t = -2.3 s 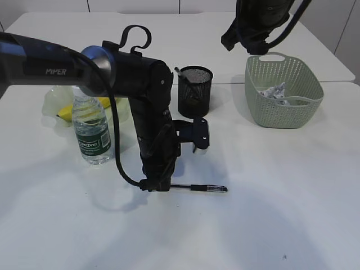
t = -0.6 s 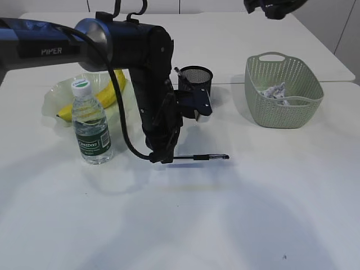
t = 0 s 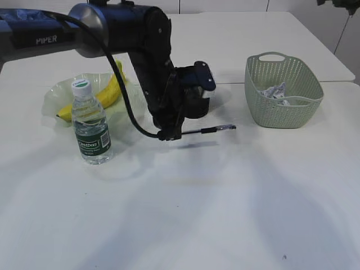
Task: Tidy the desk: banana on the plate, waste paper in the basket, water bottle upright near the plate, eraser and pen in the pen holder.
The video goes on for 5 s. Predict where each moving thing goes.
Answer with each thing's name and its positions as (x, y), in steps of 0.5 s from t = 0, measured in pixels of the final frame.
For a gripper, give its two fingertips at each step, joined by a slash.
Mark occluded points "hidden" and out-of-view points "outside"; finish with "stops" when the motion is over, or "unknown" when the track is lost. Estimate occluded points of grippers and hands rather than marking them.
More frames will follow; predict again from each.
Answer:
black and clear pen: (202, 131) (222, 68) (235, 27) hidden hidden hidden hidden hidden hidden hidden hidden
robot's left gripper: (182, 134)/(182, 136) (201, 80)/(202, 82) (221, 47)/(223, 49) outside outside outside outside outside outside outside outside
robot's right gripper: (352, 10)/outside (342, 11)/(354, 9) (331, 11)/(343, 10) (324, 8)/(335, 7) outside outside outside outside outside outside outside

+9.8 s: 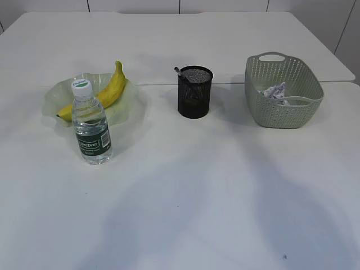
black and clear pen: hidden hidden hidden hidden (212, 7) (193, 39) (195, 50) (195, 65) (194, 88) (193, 92) (193, 92)
robot's right gripper: outside outside outside outside outside (188, 20)/(190, 19) (188, 31)/(190, 30) (187, 31)/(193, 29) (187, 23)/(194, 21) outside outside

